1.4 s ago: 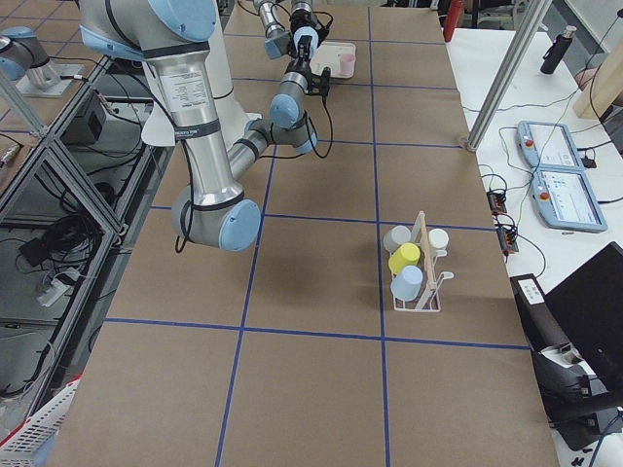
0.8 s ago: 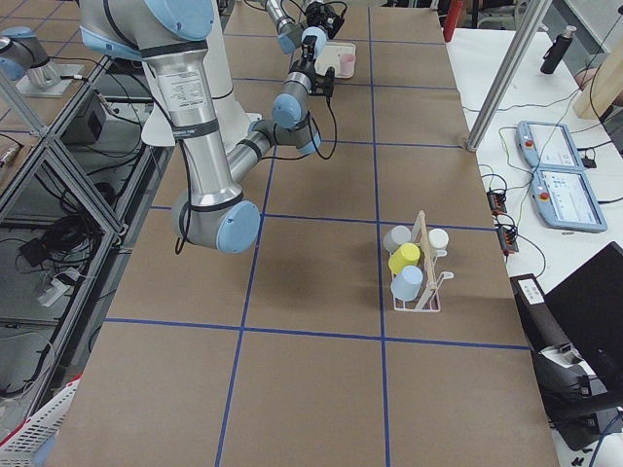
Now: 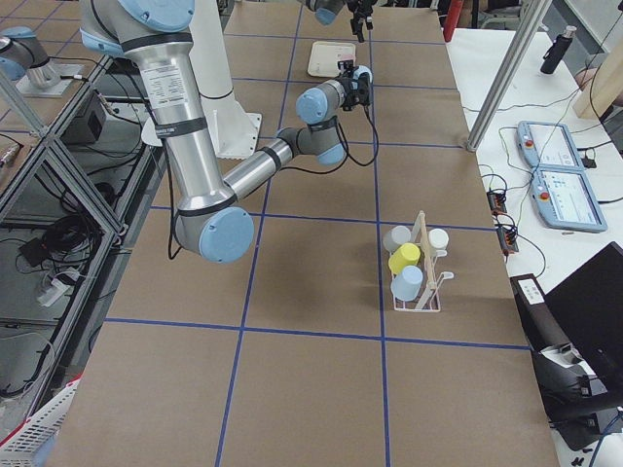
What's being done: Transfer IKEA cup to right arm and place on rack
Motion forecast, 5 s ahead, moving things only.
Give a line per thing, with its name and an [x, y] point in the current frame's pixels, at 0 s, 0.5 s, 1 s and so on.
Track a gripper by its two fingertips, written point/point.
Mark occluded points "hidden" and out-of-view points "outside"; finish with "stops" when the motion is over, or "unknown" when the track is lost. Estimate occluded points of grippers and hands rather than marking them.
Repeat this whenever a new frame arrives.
light blue cup: [362, 77] [390, 115] [418, 153] [439, 189] [455, 223] [459, 241] [454, 247] [450, 251] [447, 254] [443, 257] [441, 258]
robot's left gripper: [364, 41]/[371, 29] [374, 32]/[379, 30] [370, 30]/[373, 33] [362, 32]/[366, 36] stops
robot's right gripper: [359, 73]/[361, 94] [394, 110]/[398, 131] [417, 143]/[423, 162] [447, 180]/[455, 199] [462, 217]/[469, 237] [458, 226]/[463, 246] [454, 232]/[459, 253] [452, 235]/[457, 256] [449, 237]/[454, 258] [445, 239]/[449, 260] [442, 237]/[447, 261]

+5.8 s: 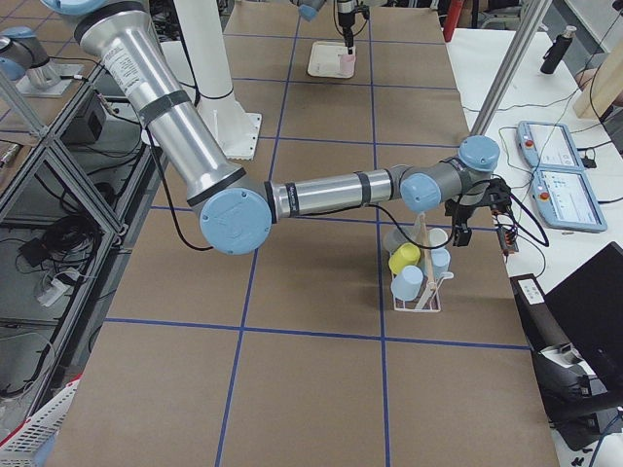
pink cup: [347, 64] [347, 64] [347, 64] [347, 61] [347, 54] hidden hidden hidden [318, 39] [315, 38] [311, 37]
robot's left gripper: [347, 46]/[350, 54] [344, 52]/[346, 58] [343, 57]/[344, 60] [344, 54]/[344, 54] [346, 46]/[346, 46] [339, 55]/[339, 55] [336, 55]/[336, 54] [317, 53]/[317, 53] [312, 48]/[312, 47] [310, 47]/[310, 47] [304, 46]/[304, 46]
robot's right gripper: [448, 217]/[455, 244] [446, 192]/[453, 219] [440, 175]/[445, 203] [426, 162]/[430, 189] [399, 135]/[398, 160] [362, 95]/[357, 120] [344, 70]/[340, 98] [329, 57]/[329, 86] [312, 46]/[315, 73] [306, 36]/[309, 63] [308, 33]/[310, 60]

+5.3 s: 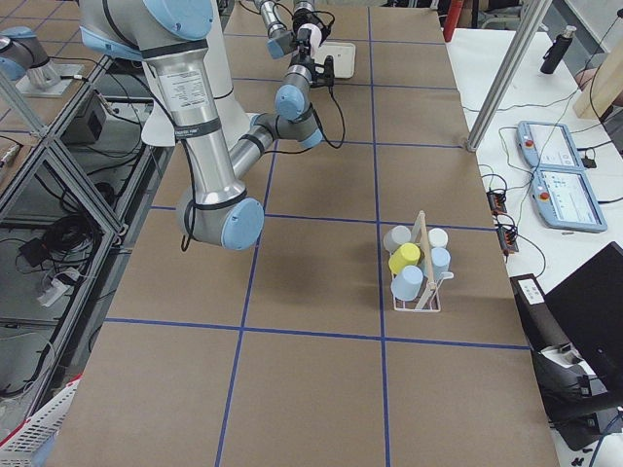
pink cup: [310, 37] [310, 37] [310, 37] [339, 61] [377, 92] [414, 123] [453, 193] [466, 232] [465, 252] [463, 270] [456, 272]
robot's left gripper: [302, 47]/[303, 46] [302, 47]/[302, 46] [302, 48]/[304, 45] [311, 49]/[325, 28] [337, 58]/[345, 41] [359, 58]/[366, 51] [368, 49]/[372, 51] [365, 45]/[368, 51] stops
robot's right gripper: [309, 32]/[312, 59] [307, 31]/[309, 55] [306, 33]/[308, 52] [320, 37]/[322, 57] [363, 70]/[366, 91] [406, 114]/[409, 134] [448, 179]/[452, 199] [474, 227]/[480, 250] [467, 248]/[474, 270] [461, 256]/[468, 278] [457, 258]/[463, 280]

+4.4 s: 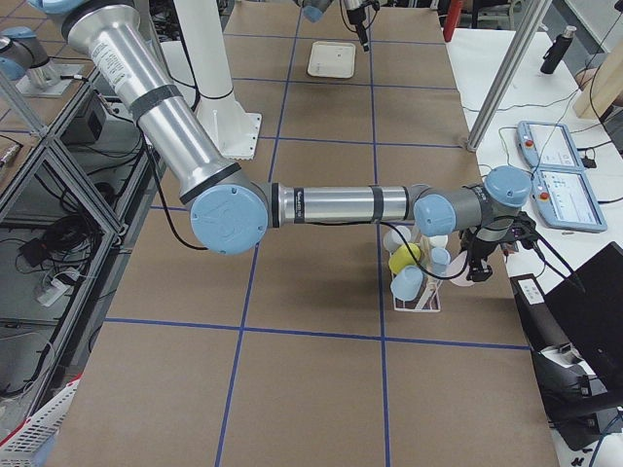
pink cup: [463, 270] [457, 271] [452, 275] [447, 280] [444, 282] stops
robot's left gripper: [363, 45]/[366, 51] [363, 45]/[366, 51] [363, 46]/[366, 52] [363, 46]/[366, 52] [364, 43]/[367, 50] [363, 29]/[363, 38] [352, 15]/[349, 25] outside/[344, 7] outside/[339, 4] outside outside
robot's right gripper: [461, 256]/[469, 278] [457, 257]/[464, 280] [452, 262]/[458, 284] [443, 266]/[449, 288] [440, 265]/[448, 293] [447, 250]/[456, 280] [418, 247]/[426, 277] [383, 253]/[387, 284] [369, 260]/[372, 292] stops

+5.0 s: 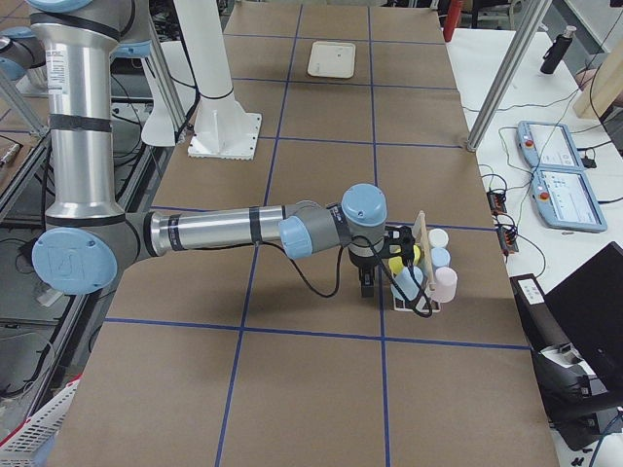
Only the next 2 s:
robot's right gripper: [366, 260]/[368, 292] [363, 256]/[365, 287] [363, 244]/[367, 276] [359, 241]/[362, 272] [358, 237]/[362, 269]

